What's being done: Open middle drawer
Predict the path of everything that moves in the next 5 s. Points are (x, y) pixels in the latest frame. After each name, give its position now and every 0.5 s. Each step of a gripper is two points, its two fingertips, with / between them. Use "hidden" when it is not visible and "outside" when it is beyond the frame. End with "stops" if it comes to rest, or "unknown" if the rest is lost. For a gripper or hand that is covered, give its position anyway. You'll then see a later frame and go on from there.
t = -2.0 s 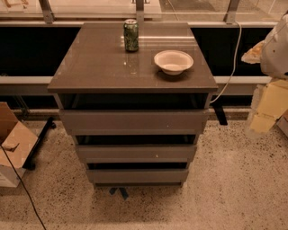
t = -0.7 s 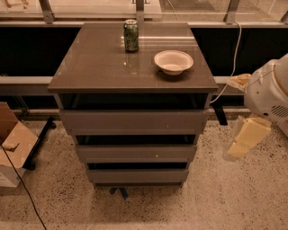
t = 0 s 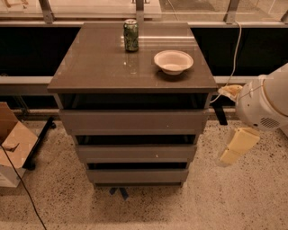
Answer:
robot gripper: (219, 91)/(221, 164) (206, 98)/(209, 167) (194, 106)/(201, 173) (188, 116)/(193, 177) (184, 123)/(186, 179) (184, 128)/(183, 179) (181, 130)/(178, 181) (177, 134)/(172, 182) (176, 135)/(169, 181) (177, 136)/(167, 181) (176, 138)/(166, 182)

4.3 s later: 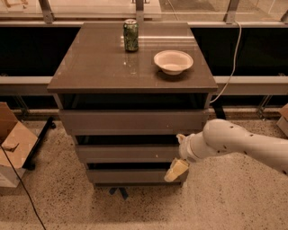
gray drawer: (136, 149) (136, 149) (136, 149) (136, 149) (136, 149) (136, 149) (136, 149) (136, 149) (136, 151) (135, 156) (135, 157)
robot gripper: (177, 136)/(167, 181) (176, 138)/(166, 181) (176, 140)/(166, 182) (175, 141)/(165, 182) (174, 140)/(164, 178) (173, 139)/(163, 175) (170, 138)/(161, 172) (166, 138)/(158, 169) (164, 145)/(159, 164) (161, 154)/(160, 163) (160, 157)/(159, 165)

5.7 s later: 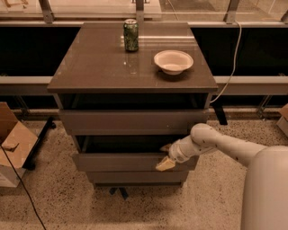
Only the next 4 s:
gray drawer: (135, 154) (136, 153) (136, 153) (136, 156) (135, 158) (135, 161) (135, 164) (135, 167) (135, 173)
robot gripper: (160, 149)/(157, 168) (164, 144)/(159, 177) (163, 145)/(161, 181) (163, 152)/(162, 179) (163, 159)/(163, 177) (163, 165)/(164, 178) (164, 172)/(165, 186) (170, 170)/(165, 203) (172, 181)/(166, 217)

